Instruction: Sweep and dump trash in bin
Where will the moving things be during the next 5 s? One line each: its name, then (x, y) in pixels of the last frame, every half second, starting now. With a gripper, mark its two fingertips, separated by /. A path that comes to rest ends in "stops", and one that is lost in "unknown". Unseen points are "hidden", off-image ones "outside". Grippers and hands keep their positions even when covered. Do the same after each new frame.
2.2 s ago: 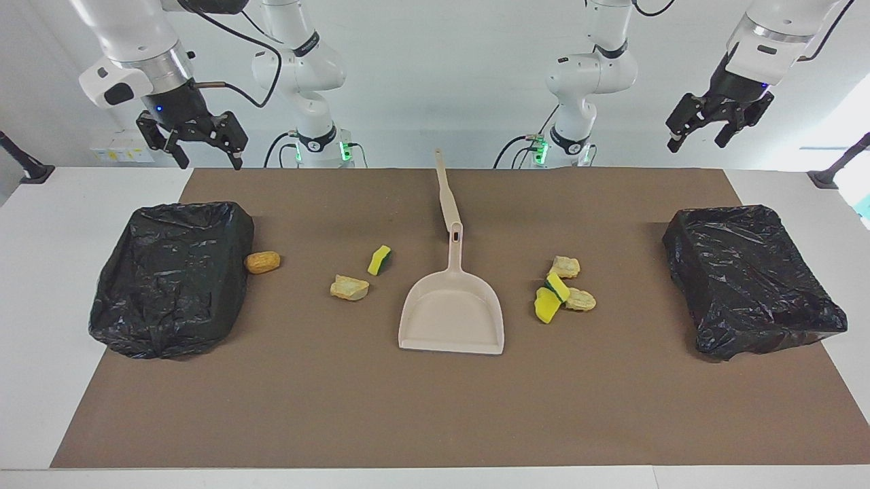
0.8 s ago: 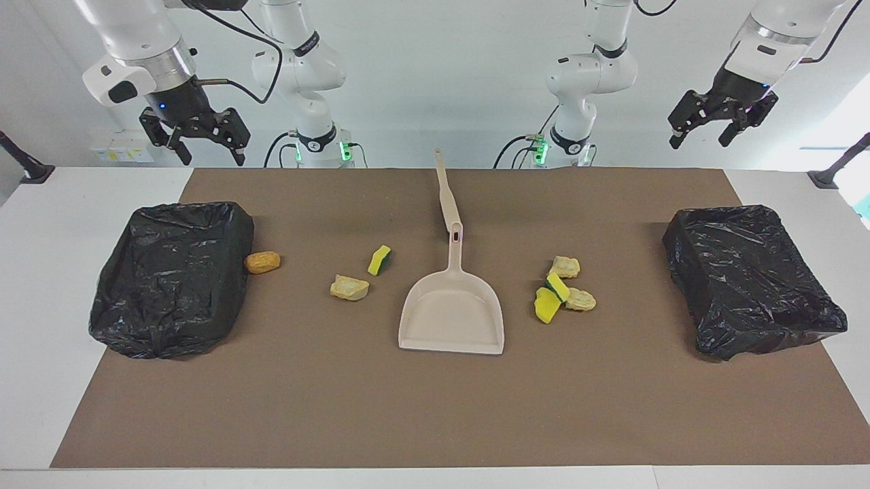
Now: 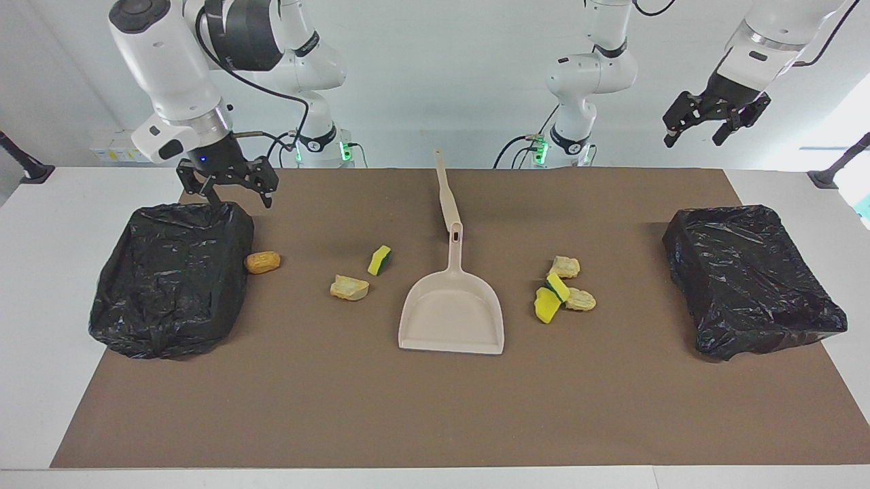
beige dustpan: (451, 304) (451, 304) (451, 304) (451, 304) (451, 304) (452, 304) (452, 302) (449, 303) (429, 299) (404, 290) (391, 283)
robot's left gripper: (671, 144)/(717, 142) (662, 154)/(707, 152) (608, 153)/(651, 154) (577, 142)/(617, 145) (559, 142)/(598, 145) (560, 149)/(599, 152) (559, 151)/(597, 153) (542, 157)/(580, 158) (498, 157)/(534, 158) (441, 170)/(474, 169) (423, 168)/(454, 166)
robot's right gripper: (220, 207)/(267, 205) (265, 251)/(310, 247) (333, 272)/(375, 271) (380, 273)/(420, 273) (424, 261)/(459, 260) (438, 255)/(462, 254) (444, 251)/(459, 251) (439, 250)/(451, 249) (389, 247)/(401, 242) (342, 258)/(349, 248) (323, 267)/(327, 255)

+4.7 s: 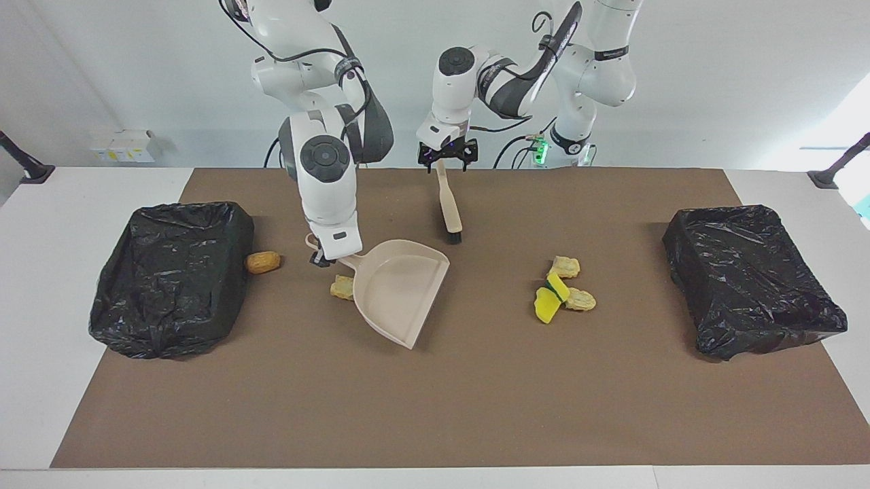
beige dustpan: (394, 287) (389, 281) (383, 276) (384, 276) (387, 275) (399, 272) (413, 270) stops
beige hand brush: (447, 201) (447, 201) (447, 201) (450, 203) (464, 208) (520, 226) (593, 252) (625, 265) (620, 272) (589, 277) (541, 271)
yellow and green sponge piece: (556, 285) (556, 285) (556, 285) (556, 285) (556, 285) (556, 285) (556, 285) (556, 285) (556, 285) (546, 284) (496, 273)
yellow sponge piece: (546, 304) (546, 304) (546, 304) (546, 304) (546, 304) (546, 304) (546, 304) (546, 304) (546, 304) (538, 303) (493, 292)
pale yellow food scrap: (565, 266) (565, 266) (565, 266) (565, 266) (565, 266) (565, 266) (565, 266) (565, 266) (565, 266) (562, 266) (525, 252)
pale yellow food scrap: (579, 299) (579, 299) (579, 299) (579, 299) (579, 299) (579, 299) (579, 299) (579, 299) (579, 299) (568, 298) (519, 286)
robot's left gripper: (429, 171)/(461, 170) (424, 170)/(455, 168) (426, 174)/(457, 172) (437, 178)/(446, 177) (447, 180)/(456, 179) (506, 190)/(516, 189) (570, 217)/(580, 216) (615, 229)/(625, 227) (603, 243)/(612, 243) (576, 244)/(585, 244) (533, 241)/(542, 241)
robot's right gripper: (331, 261)/(337, 250) (323, 269)/(326, 258) (322, 267)/(325, 256) (322, 266)/(325, 255) (324, 267)/(327, 256) (341, 266)/(342, 254) (357, 266)/(357, 255) stops

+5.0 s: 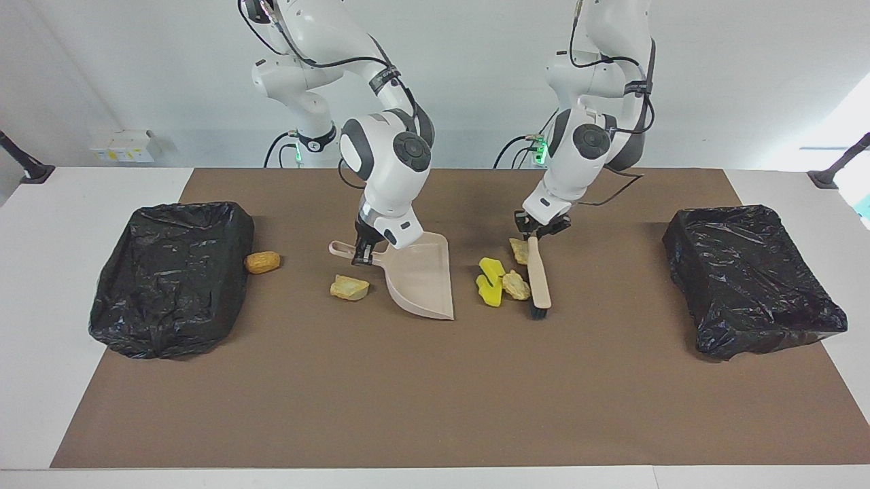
beige hand brush: (537, 270) (490, 262) (475, 257) (485, 249) (529, 230) (527, 228) (524, 226) (483, 234) (457, 241) (458, 240) (481, 232)
yellow and green sponge piece: (492, 272) (449, 254) (438, 250) (434, 249) (442, 253) (442, 249) (442, 246) (437, 243) (434, 242) (435, 243) (462, 245)
yellow sponge piece: (489, 291) (442, 272) (429, 267) (425, 266) (433, 270) (434, 266) (435, 262) (430, 259) (427, 258) stops
pale yellow food scrap: (522, 251) (517, 247) (517, 247) (517, 247) (517, 247) (515, 247) (513, 247) (471, 260) (443, 270) stops
pale yellow food scrap: (515, 285) (469, 276) (455, 272) (452, 271) (465, 273) (466, 269) (468, 265) (450, 280) (440, 291) stops
robot's left gripper: (528, 240)/(537, 240) (482, 233)/(491, 235) (459, 225)/(468, 226) (467, 222)/(476, 223) (509, 199)/(518, 197) (520, 185)/(527, 181) (499, 202)/(507, 199) (464, 214)/(473, 212) (439, 214)/(447, 214) (448, 212)/(457, 212) (468, 206)/(477, 206)

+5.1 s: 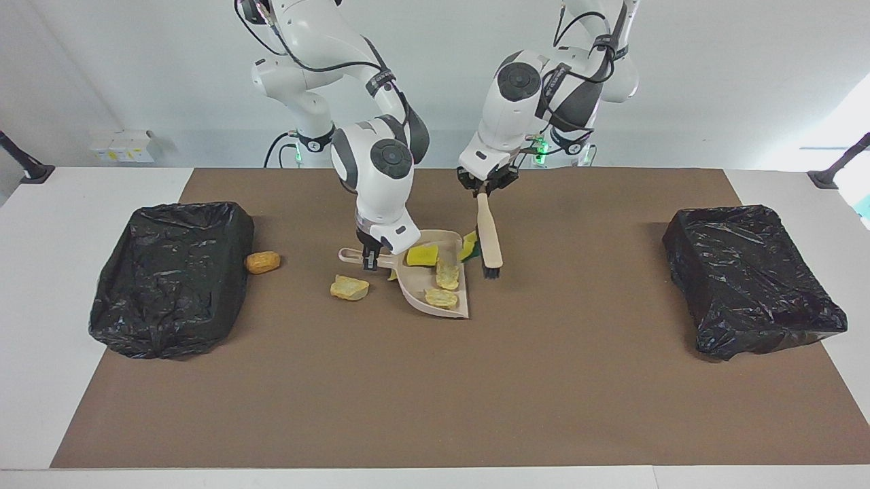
beige dustpan: (423, 272) (420, 272) (412, 268) (411, 264) (421, 266) (426, 268) (428, 269) (407, 266) (376, 262) (313, 250) (241, 237)
beige hand brush: (487, 230) (499, 208) (526, 196) (518, 190) (494, 213) (476, 228) (471, 234) (476, 225) (483, 210) (457, 206) (448, 211)
yellow and green sponge piece: (469, 246) (508, 238) (506, 239) (506, 239) (485, 254) (464, 265) (450, 268) (429, 267) (399, 263) (336, 251) (262, 237)
yellow sponge piece: (423, 255) (420, 255) (411, 251) (409, 249) (418, 251) (423, 252) (425, 251) (406, 248) (376, 244) (315, 232) (245, 218)
pale yellow food scrap: (447, 274) (445, 276) (437, 270) (435, 266) (444, 269) (446, 272) (445, 275) (426, 273) (397, 270) (337, 261) (264, 248)
pale yellow food scrap: (440, 297) (438, 299) (432, 292) (431, 289) (440, 290) (444, 293) (444, 293) (427, 292) (399, 291) (338, 281) (263, 268)
small yellow and green sponge piece: (398, 270) (396, 270) (389, 268) (387, 266) (389, 258) (388, 257) (388, 257) hidden hidden (387, 257) (387, 257)
robot's left gripper: (474, 197)/(484, 197) (487, 172)/(497, 171) (505, 166)/(513, 163) (494, 168)/(502, 165) (471, 192)/(478, 189) (447, 209)/(455, 208) (453, 206)/(462, 205) (474, 208)/(483, 207) (478, 181)/(487, 180) (440, 182)/(449, 181) (433, 187)/(442, 186)
robot's right gripper: (367, 269)/(368, 258) (364, 270)/(365, 259) (358, 268)/(358, 256) (357, 265)/(357, 253) (367, 264)/(367, 254) (372, 266)/(373, 255) (374, 264)/(375, 254) (370, 268)/(372, 257) (323, 264)/(325, 252) (250, 254)/(252, 241) (168, 242)/(171, 229)

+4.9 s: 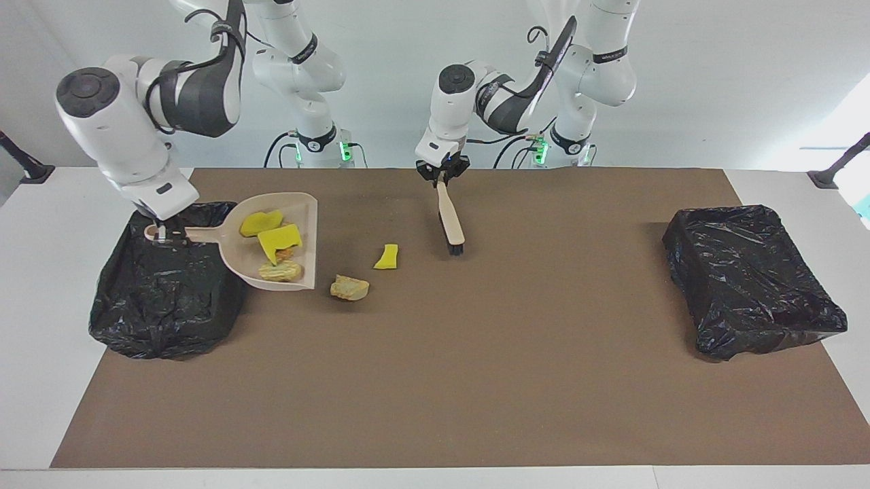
beige dustpan: (257, 240) (194, 232) (147, 236) (124, 242) (130, 240) (129, 233) (117, 226) (112, 215) (120, 220) (116, 219) (124, 220)
yellow and green sponge piece: (280, 240) (215, 234) (174, 241) (160, 253) (183, 268) (198, 277) stops
yellow sponge piece: (261, 221) (199, 214) (157, 217) (143, 226) (159, 230) (166, 227) (160, 223) (161, 215) (167, 221) (161, 239) (155, 251)
pale yellow food scrap: (281, 251) (216, 245) (171, 252) (150, 264) (172, 269) (190, 268) stops
pale yellow food scrap: (281, 272) (213, 263) (166, 268) (145, 278) (161, 295) (173, 307) stops
robot's left gripper: (434, 187)/(443, 186) (434, 187)/(442, 187) (428, 191)/(454, 189) (455, 214)/(487, 207) (512, 229)/(546, 220) (573, 240)/(608, 235) (611, 228)/(649, 225) (630, 201)/(670, 197) (642, 168)/(685, 165) (652, 157)/(696, 154) (654, 153)/(699, 150)
robot's right gripper: (186, 245)/(188, 232) (107, 229)/(112, 217) (36, 217)/(42, 205) (42, 219)/(49, 207) (47, 202)/(56, 191) (46, 195)/(54, 183) (40, 184)/(48, 173) (37, 163)/(46, 152) (50, 177)/(57, 165) (31, 168)/(37, 155) (55, 182)/(60, 169)

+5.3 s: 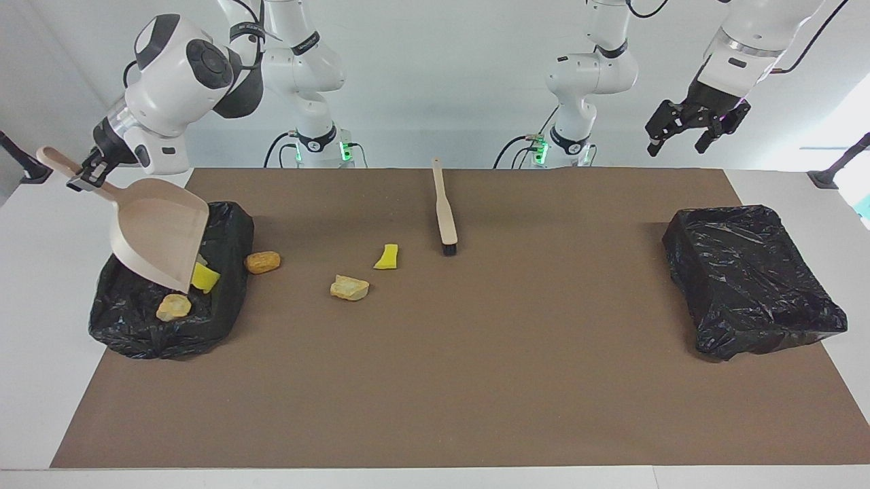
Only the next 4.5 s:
beige dustpan: (147, 225) (198, 248) (240, 270) (279, 279) (356, 288) (412, 305) (443, 321) (447, 325) stops
robot's right gripper: (75, 187)/(82, 176) (130, 204)/(142, 195) (195, 210)/(211, 205) (270, 214)/(285, 212) (358, 225)/(372, 224) (414, 243)/(428, 243) (441, 262)/(454, 262) (438, 266)/(463, 266) (424, 244)/(463, 244) (426, 212)/(464, 211)

